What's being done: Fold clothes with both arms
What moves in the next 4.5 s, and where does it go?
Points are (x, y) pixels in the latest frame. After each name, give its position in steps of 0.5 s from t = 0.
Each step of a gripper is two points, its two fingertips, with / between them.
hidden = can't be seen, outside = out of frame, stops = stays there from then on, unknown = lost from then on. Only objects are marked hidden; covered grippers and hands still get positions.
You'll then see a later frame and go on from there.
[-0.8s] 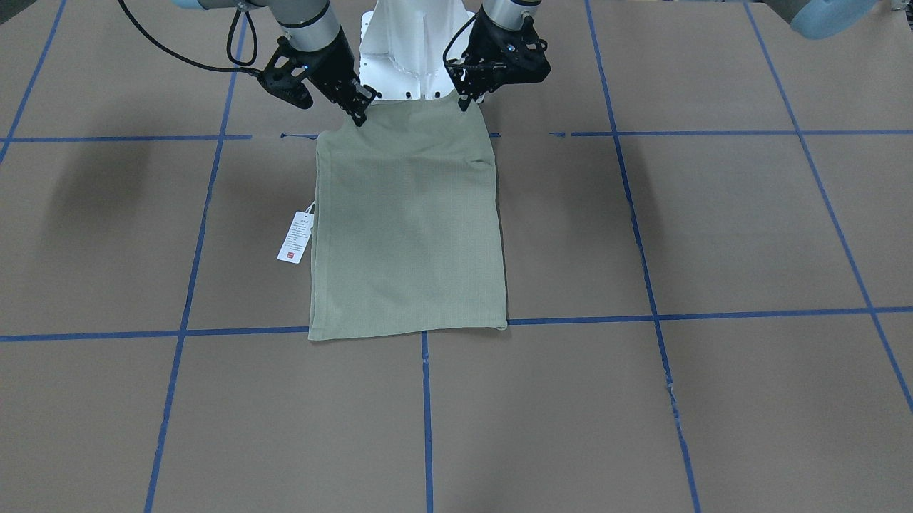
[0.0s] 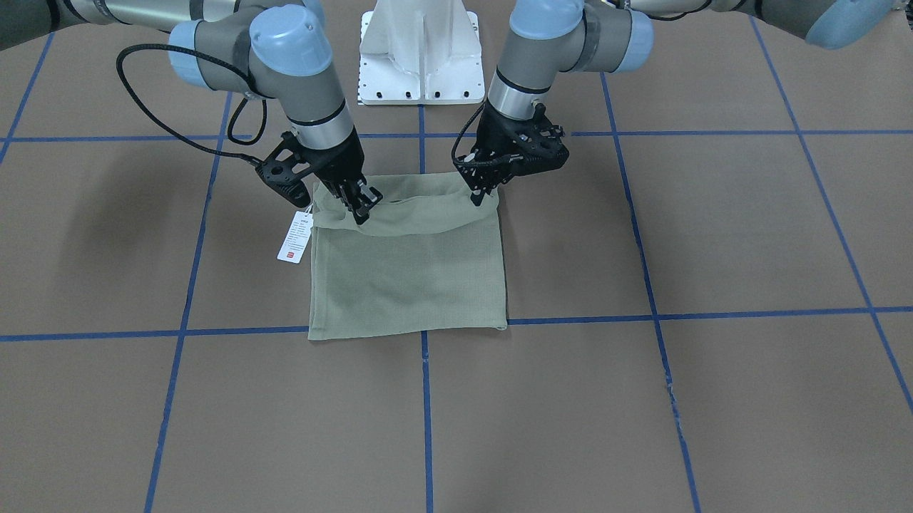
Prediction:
robot's left gripper: (479, 203)/(476, 204) (509, 292)/(490, 299) (595, 330)/(545, 346) (722, 317)/(666, 322) outside/(867, 275) outside outside outside outside outside
robot's right gripper: (363, 221)/(361, 220) (364, 295)/(354, 287) (339, 329)/(298, 302) (198, 348)/(146, 331) (7, 311)/outside outside outside outside outside outside

